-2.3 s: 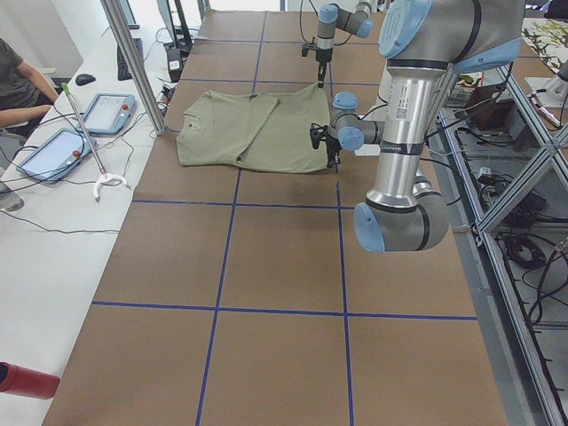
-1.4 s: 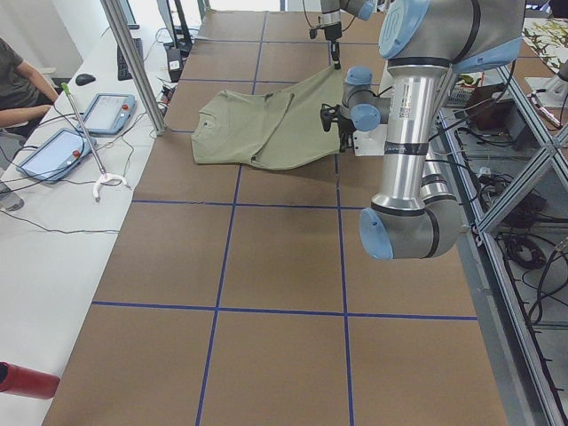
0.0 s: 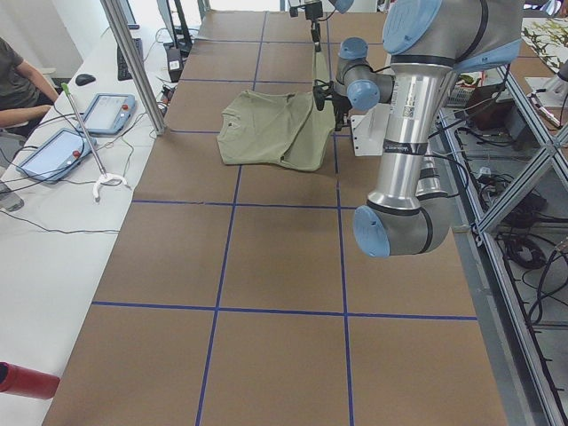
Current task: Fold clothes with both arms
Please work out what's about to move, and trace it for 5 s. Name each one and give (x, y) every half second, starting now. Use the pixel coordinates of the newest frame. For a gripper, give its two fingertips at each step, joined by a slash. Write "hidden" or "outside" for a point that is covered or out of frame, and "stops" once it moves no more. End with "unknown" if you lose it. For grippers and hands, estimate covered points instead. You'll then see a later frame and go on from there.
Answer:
olive green shirt: (278, 125) (268, 127) (264, 126) (261, 126) stops
robot's left gripper: (336, 131)/(336, 130) (297, 131)/(297, 130) (262, 136)/(262, 135) (240, 140)/(240, 139) (231, 155)/(230, 155) (228, 159)/(228, 159) (226, 157)/(226, 156) (227, 154)/(226, 151) (229, 159)/(224, 143) (230, 157)/(224, 139) (232, 156)/(226, 137)
robot's right gripper: (318, 53)/(318, 52) (291, 53)/(291, 53) (268, 57)/(268, 57) (249, 65)/(250, 65) (242, 72)/(242, 72) (240, 74)/(240, 74) (239, 76)/(239, 76) (239, 78)/(242, 77) (239, 78)/(247, 72) (267, 88)/(273, 81) (281, 93)/(287, 86)

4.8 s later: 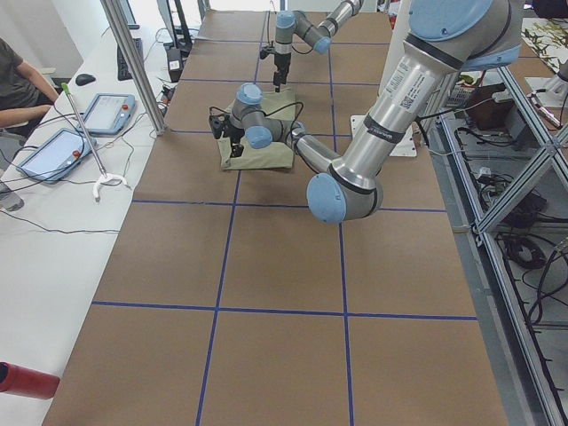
olive green shirt: (258, 129) (258, 129) (259, 129) (263, 127) (266, 125) (274, 123) (288, 119) (303, 116) (308, 114) stops
robot's left gripper: (232, 157)/(225, 139) (233, 155)/(226, 136) (233, 153)/(227, 134) (234, 151)/(228, 132) (234, 149)/(228, 130) (234, 146)/(228, 127) (238, 143)/(232, 124) (245, 139)/(239, 121) (268, 140)/(263, 122) (300, 148)/(290, 133) (303, 153)/(294, 140)
robot's right gripper: (278, 93)/(283, 85) (283, 93)/(289, 85) (286, 96)/(291, 88) (288, 96)/(291, 93) (295, 93)/(295, 93) (321, 91)/(321, 90) (351, 91)/(351, 90) (366, 93)/(366, 88) (341, 83)/(344, 75) (316, 71)/(321, 67) (311, 71)/(317, 67)

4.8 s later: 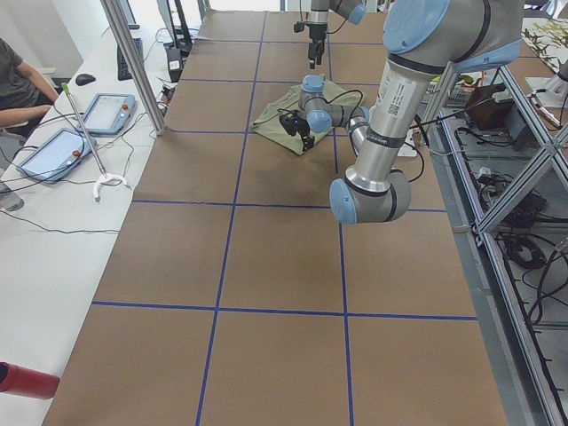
olive green shirt: (308, 114) (308, 114) (308, 114) (308, 114) (307, 114) (300, 116) (291, 119) (279, 125) (269, 128) (265, 129) (260, 129)
robot's left gripper: (304, 151)/(294, 137) (302, 154)/(292, 142) (300, 155)/(292, 144) (299, 154)/(293, 146) (295, 150)/(295, 150) (279, 146)/(279, 146) (254, 148)/(253, 147) (228, 148)/(228, 148) (209, 144)/(209, 143) (198, 132)/(198, 131) (191, 134)/(191, 122)
robot's right gripper: (312, 70)/(318, 66) (310, 72)/(316, 67) (309, 71)/(316, 67) (308, 71)/(315, 67) (307, 69)/(314, 66) (305, 68)/(312, 64) (303, 66)/(310, 63) (300, 64)/(308, 61) stops

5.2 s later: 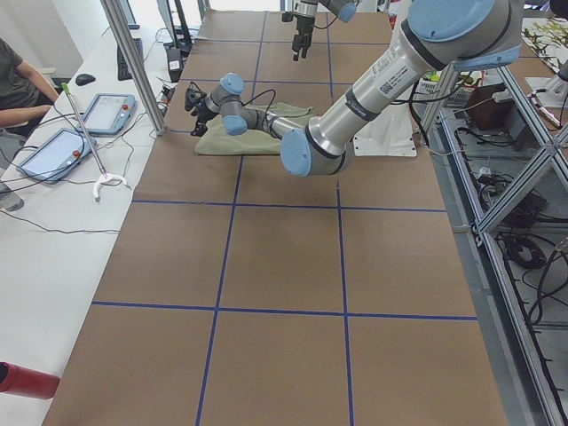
robot's left gripper: (193, 135)/(193, 117) (202, 141)/(202, 123) (209, 146)/(209, 127) (221, 149)/(221, 131) (235, 147)/(238, 128) (250, 150)/(253, 131) (253, 150)/(256, 131) (254, 149)/(257, 130) stops
robot's right gripper: (296, 62)/(303, 59) (294, 60)/(302, 58) (294, 60)/(301, 58) (295, 70)/(301, 65) (292, 89)/(296, 80) (288, 105)/(290, 94) (294, 116)/(295, 103) (303, 116)/(303, 102) (306, 114)/(305, 100) stops

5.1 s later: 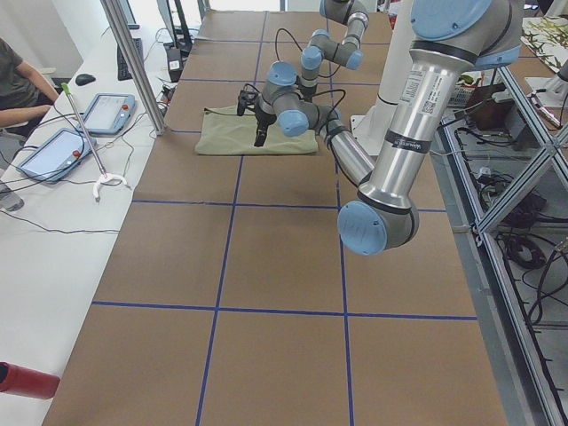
robot's right gripper: (307, 115)/(305, 100) (305, 109)/(303, 95) (301, 101)/(300, 87) (293, 109)/(291, 95) (292, 114)/(290, 101) (296, 115)/(293, 102) (295, 115)/(293, 101) (295, 113)/(293, 100) (293, 105)/(292, 92) (291, 100)/(290, 87) (278, 106)/(276, 93)

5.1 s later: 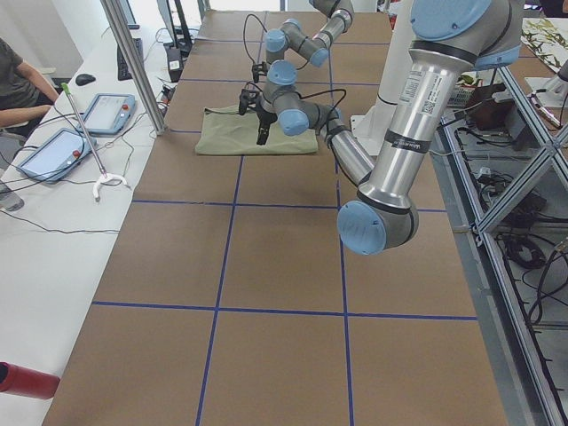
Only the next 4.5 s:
robot's left gripper: (259, 144)/(262, 124) (258, 142)/(261, 122) (258, 137)/(261, 117) (258, 136)/(261, 116) (258, 134)/(261, 114) (258, 133)/(261, 112) (277, 134)/(276, 114) (299, 138)/(293, 119) (311, 150)/(303, 134) (316, 153)/(308, 138)
robot's right gripper: (277, 106)/(275, 93) (263, 113)/(261, 100) (254, 112)/(252, 99) (250, 108)/(248, 95) (249, 104)/(247, 91) (247, 101)/(245, 89) (251, 95)/(250, 84) (262, 82)/(262, 73) (269, 80)/(269, 71) (272, 78)/(272, 69)

